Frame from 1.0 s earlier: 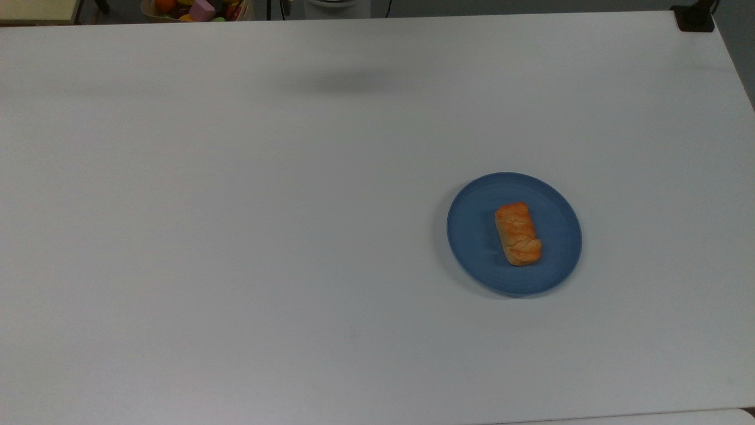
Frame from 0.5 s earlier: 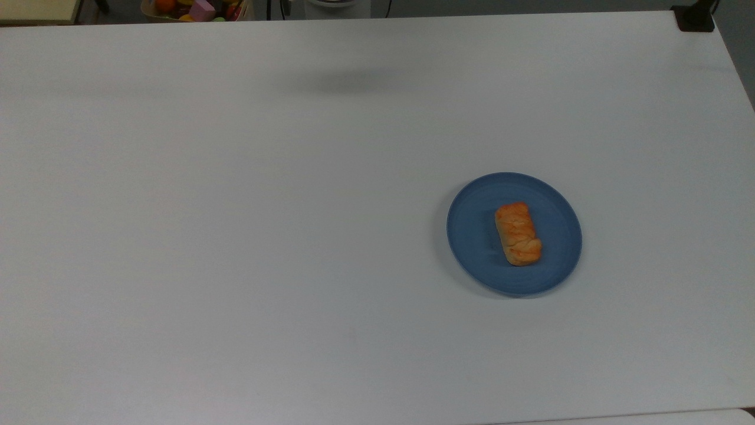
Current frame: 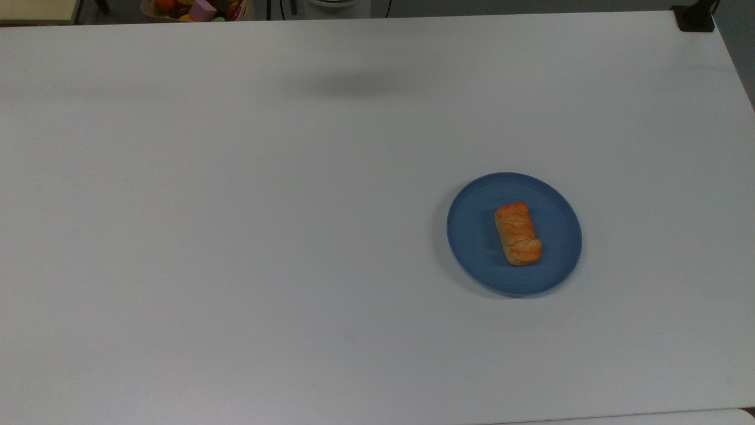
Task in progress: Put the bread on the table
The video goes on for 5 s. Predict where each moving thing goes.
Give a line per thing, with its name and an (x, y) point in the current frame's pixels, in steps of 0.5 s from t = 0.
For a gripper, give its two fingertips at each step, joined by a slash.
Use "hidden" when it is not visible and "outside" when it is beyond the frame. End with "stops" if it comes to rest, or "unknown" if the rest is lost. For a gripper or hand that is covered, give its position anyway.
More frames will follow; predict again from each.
golden bread pastry: (518, 234) (518, 234) (518, 234) (518, 234) (518, 234) (518, 234) (518, 234) (526, 235) (537, 226) (506, 200) (406, 169)
gripper: (229, 6)/(293, 10) (329, 43)/(392, 48) (412, 124)/(471, 125) (470, 189)/(529, 186) (495, 219)/(548, 214) (494, 236)/(546, 236) (490, 240)/(538, 240) (508, 244)/(533, 244) (524, 234)/(547, 235) (495, 208)/(520, 209) (391, 174)/(415, 176)

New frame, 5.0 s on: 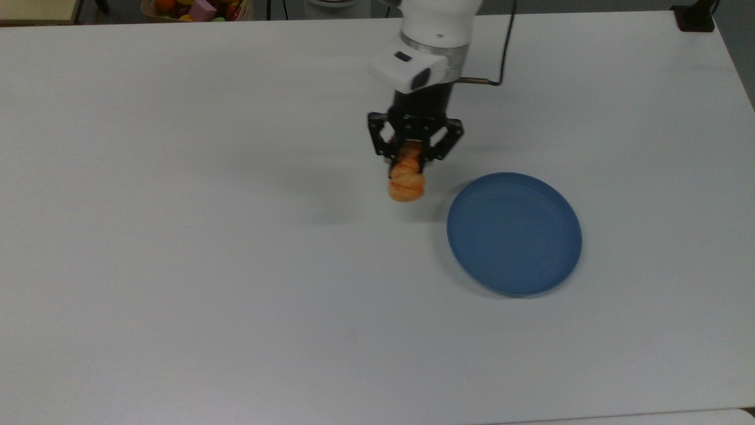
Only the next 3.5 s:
golden bread pastry: (407, 170) (346, 126) (302, 92) (310, 88) (327, 87) (342, 89) stops
gripper: (392, 175)/(416, 177) (333, 130)/(357, 130) (290, 94)/(313, 93) (297, 91)/(320, 91) (313, 89)/(337, 89) (323, 91)/(356, 92) (313, 83)/(360, 84) (298, 50)/(354, 52)

